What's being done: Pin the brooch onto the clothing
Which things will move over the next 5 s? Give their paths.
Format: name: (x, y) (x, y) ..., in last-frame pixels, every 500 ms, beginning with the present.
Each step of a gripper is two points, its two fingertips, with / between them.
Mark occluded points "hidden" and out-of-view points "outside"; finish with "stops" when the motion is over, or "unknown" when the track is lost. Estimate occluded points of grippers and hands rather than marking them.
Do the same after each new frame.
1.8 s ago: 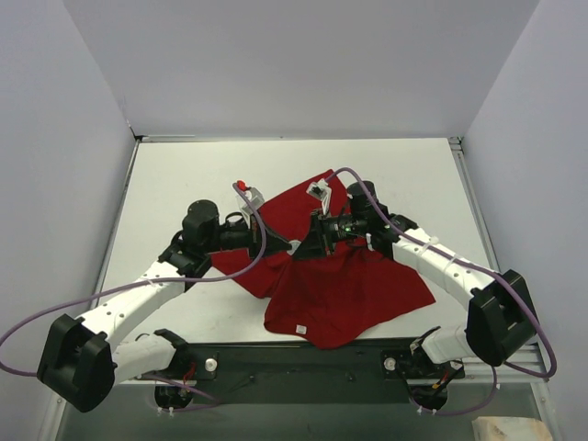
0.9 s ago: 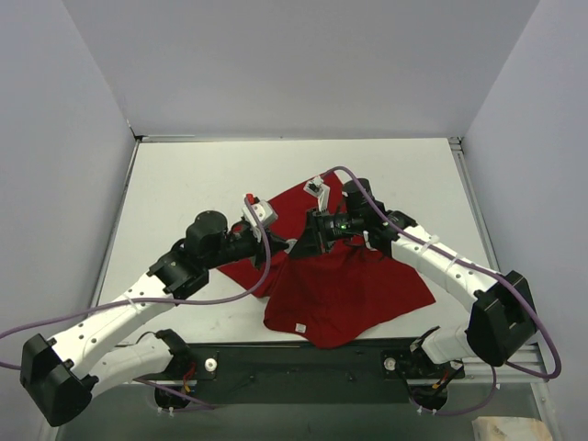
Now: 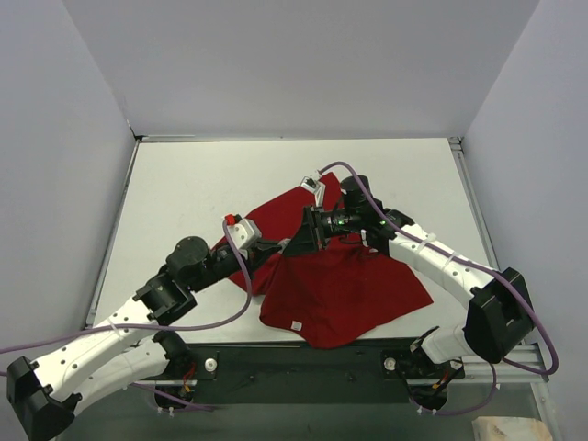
robot's left gripper: (281, 245)/(281, 245) (277, 245)/(277, 245) (277, 245)/(277, 245) (275, 250)/(275, 250) (281, 258)/(281, 258) (286, 251)/(286, 251) (288, 247)/(288, 247) stops
robot's right gripper: (284, 251)/(286, 250) (282, 250)/(284, 249) (283, 249)/(285, 248) (292, 237)/(300, 232) (301, 256)/(307, 237) (299, 257)/(301, 246) (296, 258)/(297, 248) (295, 253)/(296, 247) (293, 254)/(293, 250) (291, 252)/(292, 250) (290, 249)/(290, 247)

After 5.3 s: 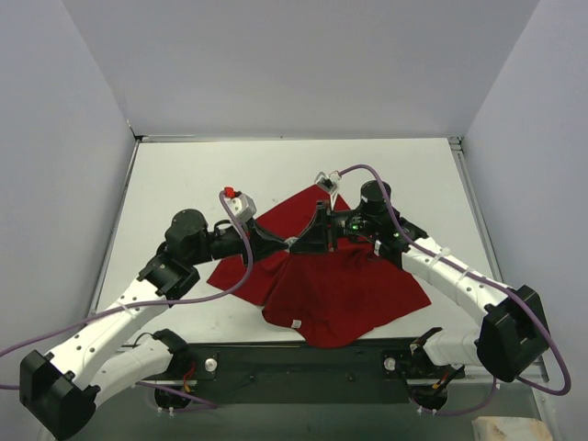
round multicoloured brooch: (292, 244) (291, 246) (290, 246) (288, 246) (287, 247) (300, 263) (312, 282) (314, 298) (316, 309) stops
robot's left gripper: (288, 244)/(288, 244) (287, 245)/(287, 245) (285, 247)/(285, 247) (284, 246)/(284, 246) (281, 247)/(281, 247) (283, 251)/(283, 251) (315, 296)/(315, 296) (305, 278)/(321, 304) (270, 232)/(296, 242) (206, 267)/(228, 250) (200, 284)/(223, 266)
robot's right gripper: (289, 249)/(290, 246) (289, 249)/(290, 246) (289, 250)/(290, 248) (289, 249)/(290, 246) (297, 242)/(303, 225) (299, 240)/(306, 222) (303, 230)/(317, 220) (316, 215)/(333, 216) (314, 204)/(333, 209) (318, 185)/(347, 191) (326, 191)/(351, 198)

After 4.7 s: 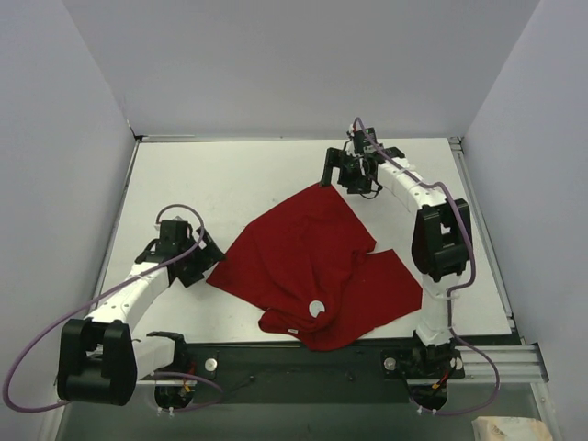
red T-shirt: (322, 272) (322, 272) (322, 272) (323, 272) (322, 264) (304, 186) (297, 160) (300, 191) (298, 170) (298, 143) (302, 178)
round multicoloured brooch: (316, 309) (316, 309) (316, 309) (316, 309) (310, 305) (284, 254) hidden (243, 271) (250, 225) (260, 197) (251, 243)
robot's left gripper: (203, 276)/(225, 258) (200, 286)/(223, 268) (212, 279)/(232, 263) (228, 264)/(228, 264) (230, 225)/(230, 225) (217, 118)/(217, 118) (182, 97)/(182, 97) (159, 93)/(159, 93) (195, 87)/(195, 87) (149, 75)/(149, 75) (139, 103)/(139, 103)
robot's right gripper: (321, 187)/(349, 192) (325, 191)/(348, 197) (319, 187)/(339, 194) (322, 195)/(324, 196) (329, 180)/(331, 181) (364, 112)/(367, 112) (406, 118)/(409, 117) (435, 121)/(438, 120) (397, 101)/(400, 102) (445, 93)/(449, 93) (466, 128)/(469, 127)

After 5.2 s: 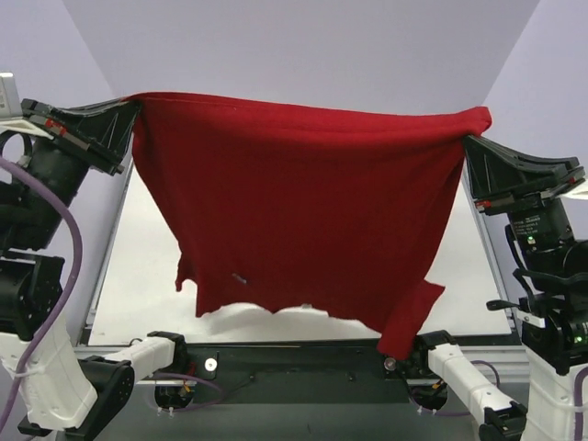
red T-shirt: (304, 209) (299, 262) (303, 260) (302, 244) (303, 241) (304, 239) (304, 239) (304, 239) (304, 239) (300, 241) (300, 241)
round multicoloured brooch: (240, 278) (250, 294) (256, 273) (259, 263) (262, 258) (265, 254) (265, 254) (264, 253) (262, 252) (254, 253) (254, 253)
robot's left gripper: (138, 95)/(138, 95) (213, 127)/(213, 127) (235, 166)/(235, 166) (228, 152)/(228, 152) (218, 157)/(236, 146) (210, 179)/(229, 168) (216, 235)/(216, 235) (212, 259)/(212, 259) (207, 256)/(207, 256) (199, 255)/(199, 255) (203, 227)/(207, 226)
robot's right gripper: (468, 131)/(472, 130) (385, 143)/(388, 143) (370, 172)/(372, 173) (364, 144)/(365, 145) (363, 142)/(378, 158) (367, 148)/(384, 167) (366, 204)/(386, 225) (386, 231)/(388, 233) (400, 237)/(402, 239) (407, 240)/(409, 242) (403, 216)/(405, 218)

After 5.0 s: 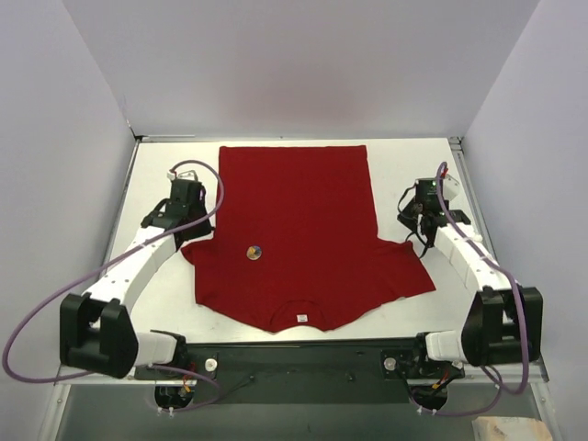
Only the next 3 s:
robot's left gripper: (204, 229)/(206, 228) (197, 211)/(226, 206) (206, 202)/(233, 199) (204, 204)/(231, 201) (194, 210)/(222, 204) (185, 212)/(213, 205) (184, 213)/(212, 205)
robot's right gripper: (403, 218)/(406, 220) (400, 190)/(414, 197) (393, 186)/(423, 198) (391, 185)/(421, 196) (385, 189)/(414, 200) stops

